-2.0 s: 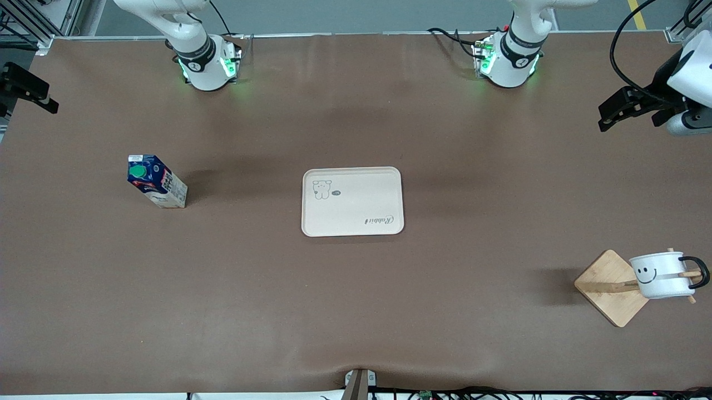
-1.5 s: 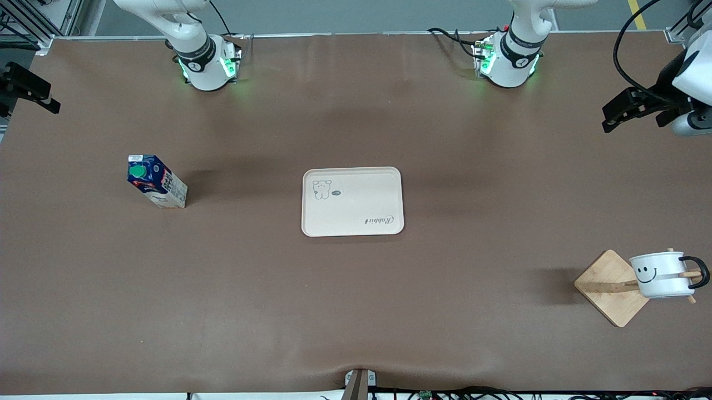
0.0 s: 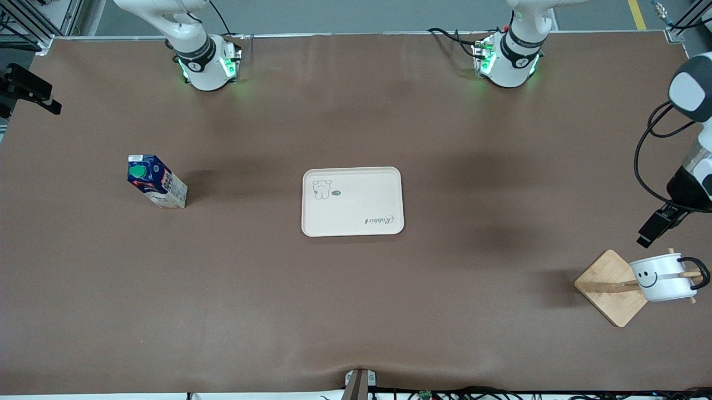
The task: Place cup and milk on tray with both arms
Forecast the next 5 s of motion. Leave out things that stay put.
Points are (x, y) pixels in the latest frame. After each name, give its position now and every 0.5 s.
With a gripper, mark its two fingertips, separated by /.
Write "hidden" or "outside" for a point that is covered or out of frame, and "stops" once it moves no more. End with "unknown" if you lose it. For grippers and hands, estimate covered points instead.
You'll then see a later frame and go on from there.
white smiley cup: (665, 278) (666, 278) (666, 277) (667, 277) (668, 284) (668, 288) (663, 288) (655, 273) (638, 255) (573, 236) hidden
robot's left gripper: (643, 246)/(669, 226) (627, 270)/(647, 251) (627, 276)/(645, 257) (626, 281)/(641, 268) (631, 284)/(639, 278) (633, 284)/(636, 282) (626, 285)/(629, 283) (623, 267)/(627, 266) (608, 246)/(611, 245) (549, 221)/(552, 219) (462, 196)/(466, 195)
robot's right gripper: (10, 113)/(58, 110) (10, 114)/(58, 110) (10, 114)/(58, 111) (10, 115)/(58, 112) (11, 116)/(59, 113) (15, 122)/(62, 119) (11, 126)/(59, 123) (8, 126)/(56, 124) (10, 130)/(58, 127) (37, 152)/(80, 150) (36, 154)/(79, 151)

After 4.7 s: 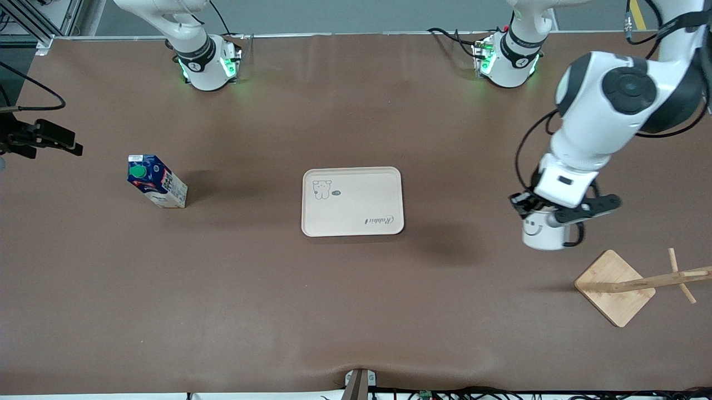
white smiley cup: (547, 229) hidden hidden hidden hidden hidden (384, 177) stops
blue and white milk carton: (157, 182) (157, 182) (157, 182) (157, 182) (155, 180) (152, 175) (149, 171) (207, 179) (279, 186) (315, 190) (320, 192)
robot's left gripper: (519, 215)/(523, 214) (425, 184)/(429, 183) (368, 170)/(371, 169) (360, 165)/(363, 164) (360, 168)/(363, 167) (360, 174)/(373, 167) (364, 181)/(392, 166) (447, 206)/(482, 193) (530, 213)/(574, 205) (588, 190)/(638, 183) (596, 151)/(646, 144)
robot's right gripper: (36, 154)/(79, 151) (49, 162)/(90, 160) (100, 177)/(133, 176) (123, 170)/(156, 169) (121, 171)/(154, 169) (130, 172)/(161, 170) (118, 162)/(145, 161) (173, 168)/(199, 169) (276, 173)/(301, 175) (300, 182)/(323, 184) (305, 185)/(330, 187)

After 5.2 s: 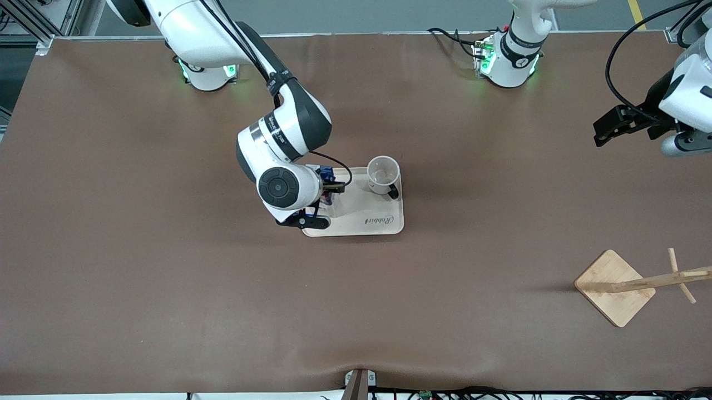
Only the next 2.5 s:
robot's left gripper: (598, 142)/(647, 136) (595, 136)/(643, 131) (592, 135)/(640, 131) (592, 132)/(639, 127) stops
robot's right gripper: (303, 184)/(334, 186) (300, 190)/(333, 193) (222, 188)/(260, 197) (101, 161)/(143, 171) (43, 133)/(88, 140) (29, 123)/(77, 122)

